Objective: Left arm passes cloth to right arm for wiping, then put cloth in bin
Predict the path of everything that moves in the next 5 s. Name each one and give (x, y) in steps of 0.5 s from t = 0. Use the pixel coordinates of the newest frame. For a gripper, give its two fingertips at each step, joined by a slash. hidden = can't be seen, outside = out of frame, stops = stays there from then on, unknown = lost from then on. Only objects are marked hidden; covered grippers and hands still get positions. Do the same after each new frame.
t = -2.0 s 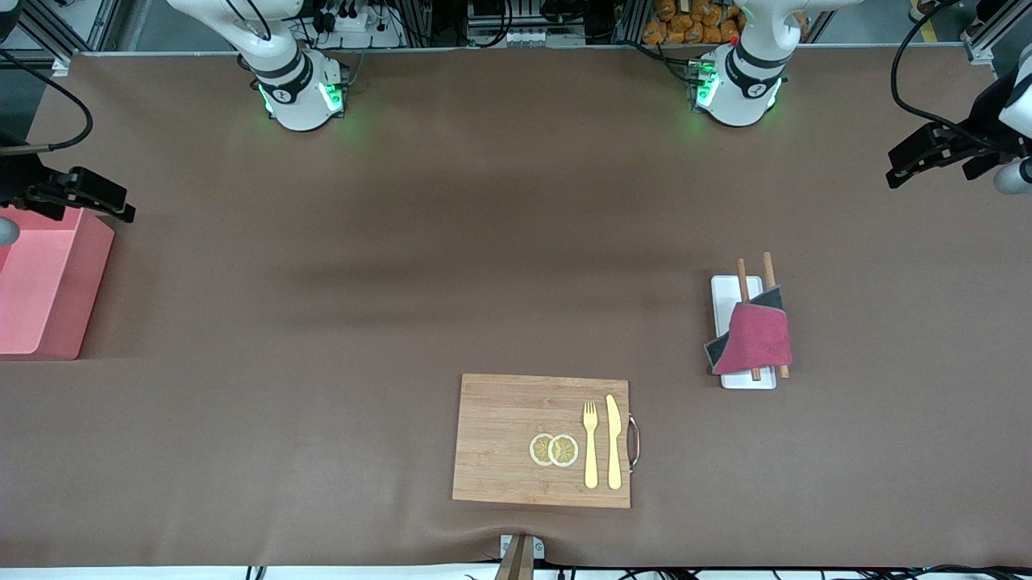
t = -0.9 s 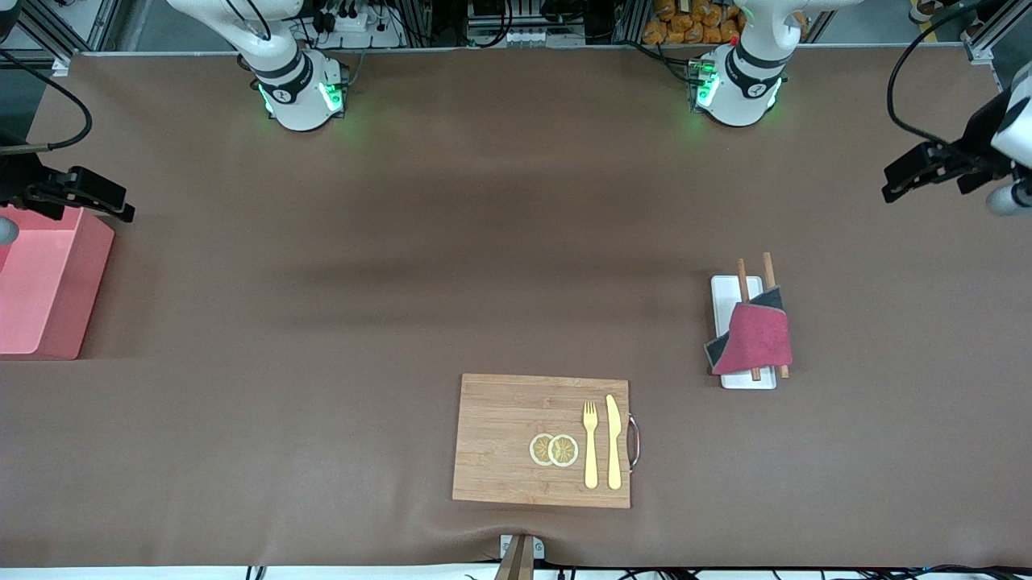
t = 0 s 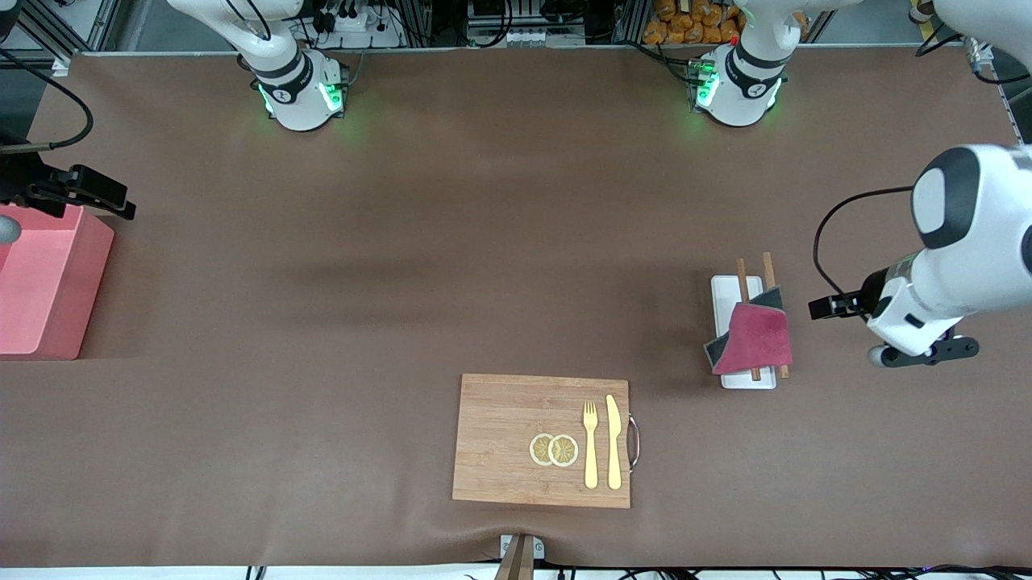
pink and grey cloth: (751, 335) (751, 335) (751, 335) (751, 335) (751, 335) (751, 335) (751, 335) (753, 332) (732, 323) (618, 311) (508, 292)
robot's left gripper: (814, 315)/(861, 308) (790, 324)/(830, 318) (777, 325)/(808, 321) (758, 323)/(784, 319) (762, 324)/(788, 319) (770, 322)/(784, 320) (778, 321)/(780, 321) (779, 320)/(780, 320) (753, 306)/(754, 306) (621, 283)/(623, 283) (496, 271)/(498, 271)
robot's right gripper: (66, 211)/(131, 213) (67, 211)/(131, 213) (67, 211)/(131, 213) (67, 211)/(131, 213) (67, 211)/(132, 212) (93, 208)/(150, 207) (159, 245)/(202, 245) (204, 261)/(235, 268) (218, 256)/(247, 264) (249, 245)/(274, 267) (299, 276)/(313, 315)

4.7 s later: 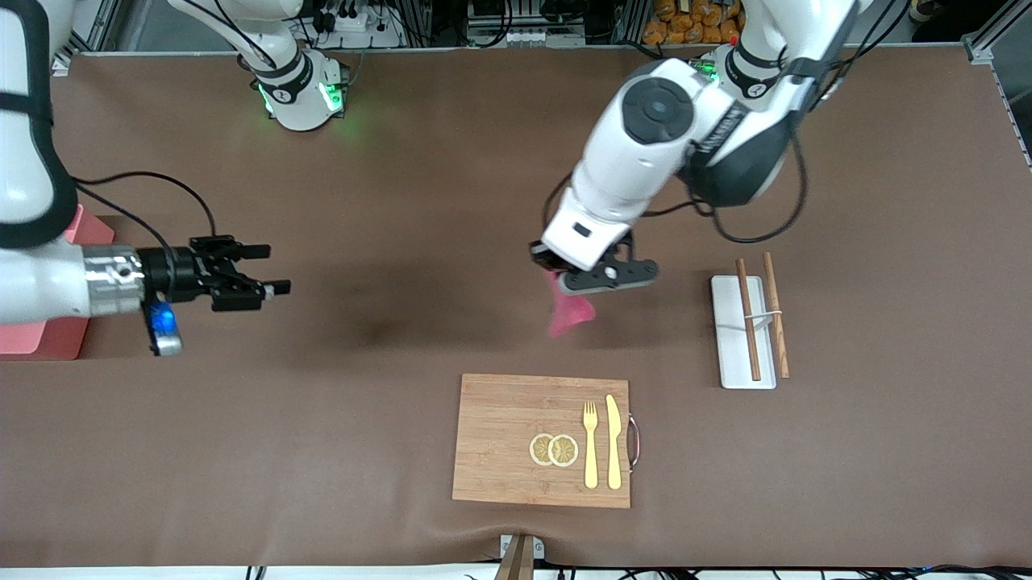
pink and grey cloth: (568, 303) (456, 282) (391, 272) (387, 280) (387, 279) (388, 275) (369, 271) (292, 265) (215, 264) (264, 296) (273, 318)
robot's left gripper: (562, 274)/(564, 274) (443, 261)/(445, 260) (384, 254)/(385, 253) (378, 266)/(379, 265) (377, 266)/(378, 266) (377, 267)/(378, 267) (376, 269)/(379, 267) (433, 290)/(455, 266) (643, 331)/(676, 292) (841, 294)/(889, 266) (906, 257)/(964, 240)
robot's right gripper: (270, 251)/(289, 283) (321, 295)/(334, 335) (363, 296)/(378, 340) (364, 274)/(382, 318) (370, 258)/(391, 300) (397, 268)/(404, 282) (393, 277)/(393, 279) (302, 281)/(303, 283) (196, 270)/(197, 270) (276, 315)/(278, 316) (272, 330)/(273, 331)

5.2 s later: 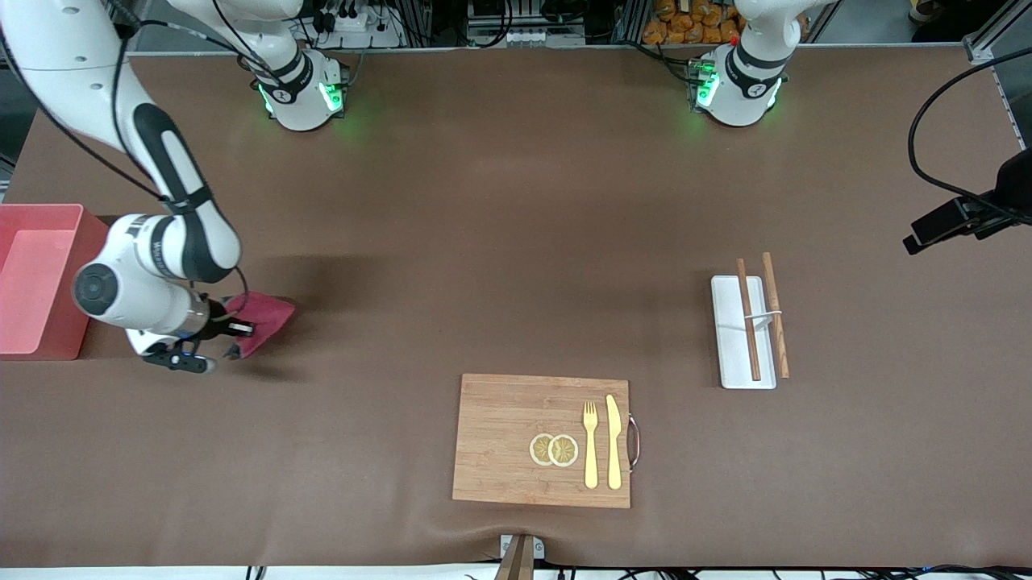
pink and grey cloth: (256, 321) (181, 308) (136, 300) (134, 297) (221, 317) (273, 322) (227, 291) (121, 263) (58, 271) (10, 278) (36, 282)
robot's left gripper: (911, 248)/(972, 234) (918, 228)/(983, 213) (907, 225)/(972, 210) (909, 221)/(974, 206) stops
robot's right gripper: (246, 332)/(248, 332) (174, 319)/(175, 319) (105, 305)/(107, 305) (126, 304)/(128, 304) (214, 333)/(215, 333) (305, 342)/(306, 343) (233, 297)/(234, 298) (93, 243)/(94, 243) outside outside outside/(4, 256)

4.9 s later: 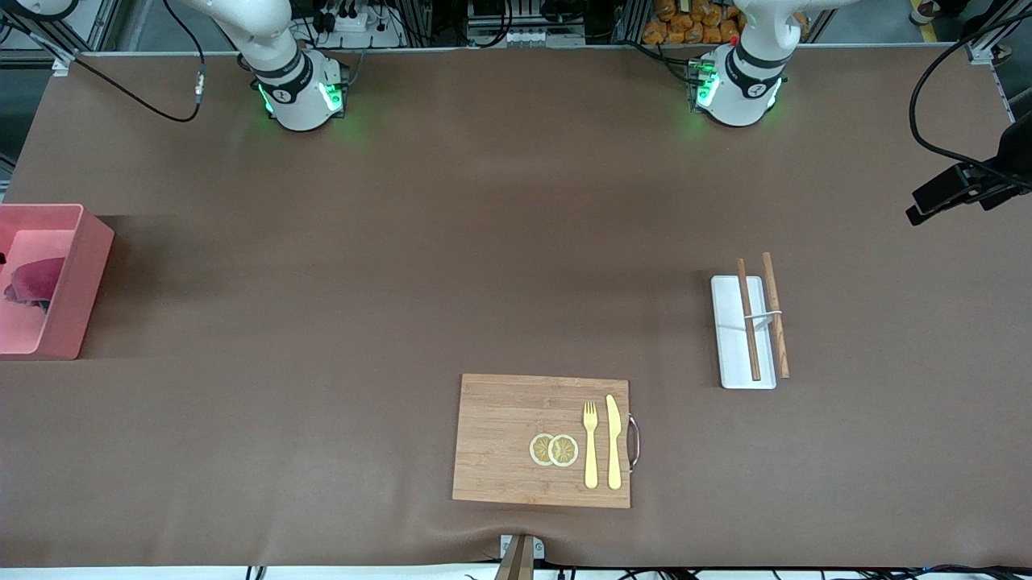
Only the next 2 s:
robot's left gripper: (914, 219)/(979, 204) (912, 217)/(979, 205) (915, 200)/(985, 191) stops
robot's right gripper: outside outside/(41, 261) (41, 249)/(99, 251) (59, 202)/(121, 208) (59, 198)/(121, 207)

